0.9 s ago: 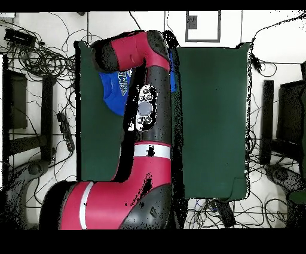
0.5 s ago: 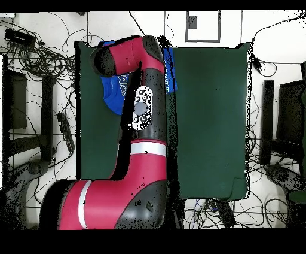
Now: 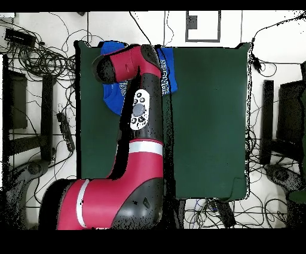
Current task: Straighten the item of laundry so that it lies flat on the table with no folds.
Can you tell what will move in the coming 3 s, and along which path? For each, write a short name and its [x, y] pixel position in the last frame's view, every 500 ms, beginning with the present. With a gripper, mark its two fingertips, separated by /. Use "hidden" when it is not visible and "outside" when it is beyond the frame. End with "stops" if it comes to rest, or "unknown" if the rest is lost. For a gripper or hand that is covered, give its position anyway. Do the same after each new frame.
gripper: [144, 62]/[148, 71] [146, 72]/[151, 80] [151, 80]/[156, 88] [152, 81]/[157, 88] [152, 80]/[158, 87] [153, 80]/[159, 86] [159, 83]/[164, 90]

